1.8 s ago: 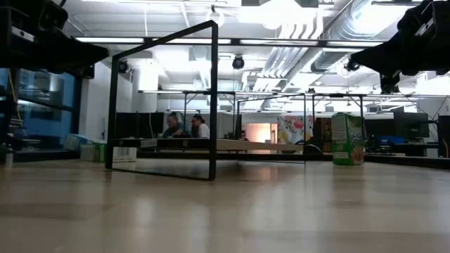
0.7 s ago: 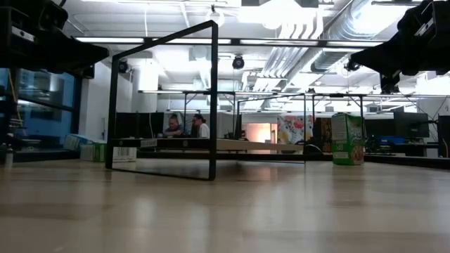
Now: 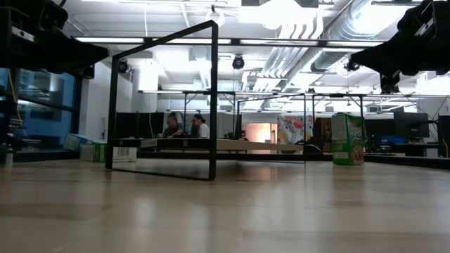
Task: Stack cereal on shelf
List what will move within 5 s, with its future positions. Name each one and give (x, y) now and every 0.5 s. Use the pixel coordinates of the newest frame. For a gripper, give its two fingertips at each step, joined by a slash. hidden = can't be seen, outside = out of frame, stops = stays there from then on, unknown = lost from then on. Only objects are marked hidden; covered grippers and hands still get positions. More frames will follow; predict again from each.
robot's left gripper: (108, 54)/(108, 54) (108, 54)/(108, 54) (108, 54)/(108, 54) (108, 54)/(108, 54) (108, 54)/(108, 54) (108, 54)/(108, 54) (108, 24)/(108, 24) (122, 23)/(120, 18) (131, 72)/(138, 69) (119, 122)/(126, 122) (121, 140)/(122, 140)

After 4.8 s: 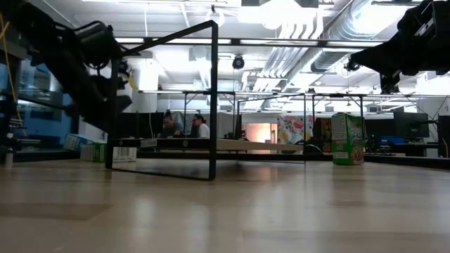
green cereal box: (108, 153) (111, 153) (108, 153) (98, 153) (89, 153) (83, 153) (81, 153) (90, 153) (90, 154) (94, 154) (95, 154)
robot's left gripper: (119, 136)/(119, 136) (127, 145)/(127, 145) (112, 148)/(112, 148) (102, 126)/(102, 126) (87, 125)/(87, 125) (80, 139)/(80, 139) (78, 145)/(78, 145) (92, 147)/(92, 147) (88, 147)/(88, 147) (112, 132)/(112, 132) (104, 137)/(104, 137)

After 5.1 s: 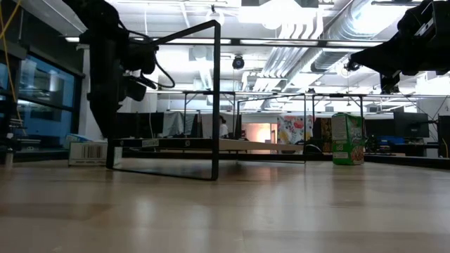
green cereal box: (95, 154) (95, 154) (95, 154) (103, 154) (124, 153) (136, 153) (136, 153) (136, 153) (137, 153) (136, 148) (133, 138)
robot's left gripper: (107, 138)/(107, 138) (105, 136)/(105, 136) (103, 139)/(103, 139) (110, 146)/(110, 146) (148, 141)/(148, 141) (151, 108)/(151, 108) (132, 133)/(132, 133) (126, 132)/(126, 132) (123, 142)/(123, 142) (120, 139)/(120, 139) (109, 144)/(109, 144)

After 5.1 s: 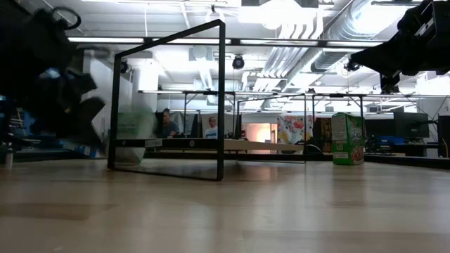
robot's left gripper: (104, 149)/(104, 149) (96, 159)/(96, 159) (107, 138)/(107, 138) (110, 133)/(110, 133) (110, 132)/(110, 132) (105, 118)/(105, 118) (113, 86)/(112, 88) (147, 78)/(142, 75) (153, 77)/(155, 79) (154, 80)/(153, 79) (154, 79)/(157, 77)

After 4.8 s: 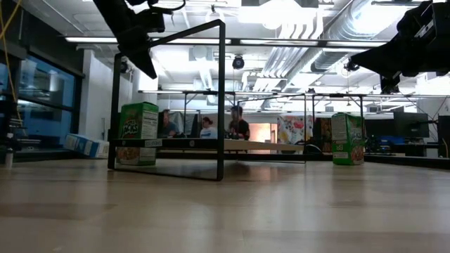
robot's left gripper: (155, 78)/(155, 78) (168, 71)/(158, 67) (168, 86)/(157, 82) (166, 80)/(157, 74) (158, 89)/(143, 84) (156, 97)/(139, 94) (155, 112)/(138, 112) (153, 127)/(135, 127) (151, 132)/(133, 133) (152, 127)/(140, 129) (159, 117)/(150, 118)

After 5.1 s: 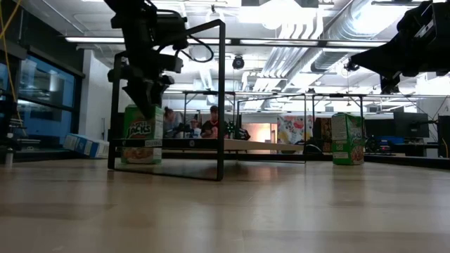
green cereal box: (143, 134) (181, 89) (233, 74) (233, 112) (235, 115) (238, 116) (250, 120) (251, 120) (251, 120) (251, 120) (245, 117)
robot's left gripper: (157, 117)/(150, 118) (185, 71)/(185, 74) (226, 60)/(233, 57) (228, 95)/(236, 92) (230, 100)/(238, 98) (232, 99)/(240, 97) (238, 106)/(247, 104) (237, 106)/(247, 104) (236, 107)/(246, 104) (237, 107)/(246, 104) (231, 103)/(237, 101)

